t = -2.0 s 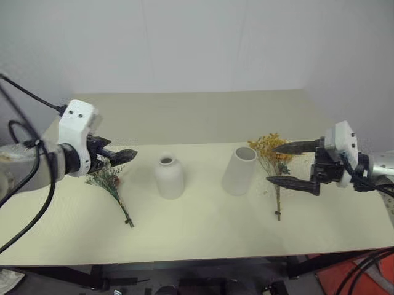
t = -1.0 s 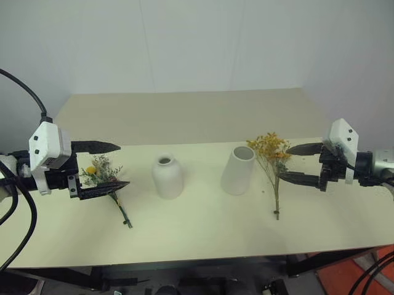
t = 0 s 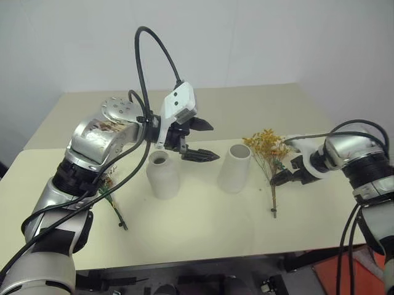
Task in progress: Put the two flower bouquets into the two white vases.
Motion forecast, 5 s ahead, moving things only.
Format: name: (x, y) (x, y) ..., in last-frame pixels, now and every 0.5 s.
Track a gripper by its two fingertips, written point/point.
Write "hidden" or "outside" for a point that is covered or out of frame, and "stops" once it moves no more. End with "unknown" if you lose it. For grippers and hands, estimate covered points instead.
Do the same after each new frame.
yellow flower bouquet: (269, 164) (269, 164) (267, 158) (299, 61) (294, 48) (265, 60) (245, 95) (241, 121) (243, 124) stops
left gripper: (214, 128)/(220, 157) (216, 131)/(222, 159) (214, 131)/(219, 159) (215, 129)/(220, 159) (216, 130)/(220, 159) (216, 130)/(220, 159) (214, 131)/(219, 160) (210, 130)/(215, 160) (186, 131)/(195, 158) (134, 149)/(148, 168) (118, 174)/(126, 179)
right gripper: (276, 175)/(270, 183) (275, 183)/(268, 189) (276, 179)/(275, 182) (278, 109)/(275, 112) (264, 97)/(261, 100) (248, 116)/(245, 119) (243, 130)/(239, 134) (257, 137)/(238, 149) (266, 147)/(252, 167) (241, 158)/(230, 181) (236, 159)/(227, 183)

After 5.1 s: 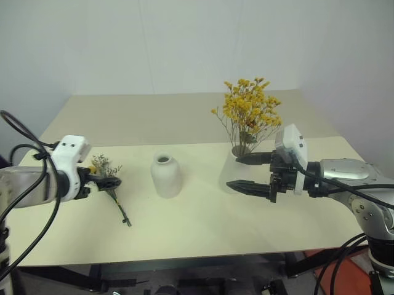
yellow flower bouquet: (245, 125) (249, 126) (252, 126) (254, 126) (256, 127) (256, 127) (256, 127) (256, 127) (251, 125) stops
green mixed bouquet with pine cone: (108, 185) (110, 185) (112, 186) (113, 186) (115, 186) (115, 185) (114, 172) (111, 119) (150, 60) (156, 56) (160, 65)
left gripper: (114, 179)/(121, 181) (115, 187)/(128, 187) (112, 194)/(128, 191) (113, 196)/(129, 192) (115, 198)/(130, 194) (118, 197)/(127, 195) (119, 187)/(123, 187) (114, 140)/(119, 141) (147, 101)/(151, 104) (155, 104)/(159, 106) (162, 116)/(166, 118)
right gripper: (235, 160)/(226, 184) (238, 158)/(227, 182) (240, 158)/(229, 182) (239, 159)/(229, 183) (239, 160)/(228, 184) (238, 160)/(228, 184) (238, 159)/(228, 182) (238, 159)/(227, 183) (241, 155)/(230, 179) stops

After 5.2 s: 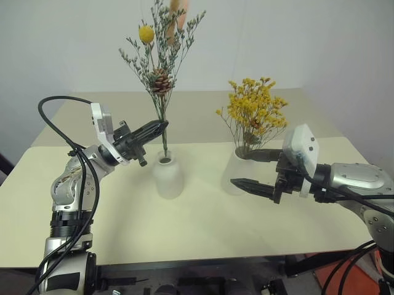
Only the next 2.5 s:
green mixed bouquet with pine cone: (162, 69) (164, 80) (165, 114) (166, 137) stops
left gripper: (164, 120)/(169, 122) (165, 129)/(169, 131) (158, 132)/(168, 144) (150, 139)/(160, 162) (150, 153)/(154, 186) (158, 160)/(159, 197)
right gripper: (243, 155)/(230, 180) (244, 156)/(230, 181) (244, 156)/(231, 182) (245, 157)/(232, 182) (249, 159)/(238, 185) (254, 161)/(243, 187)

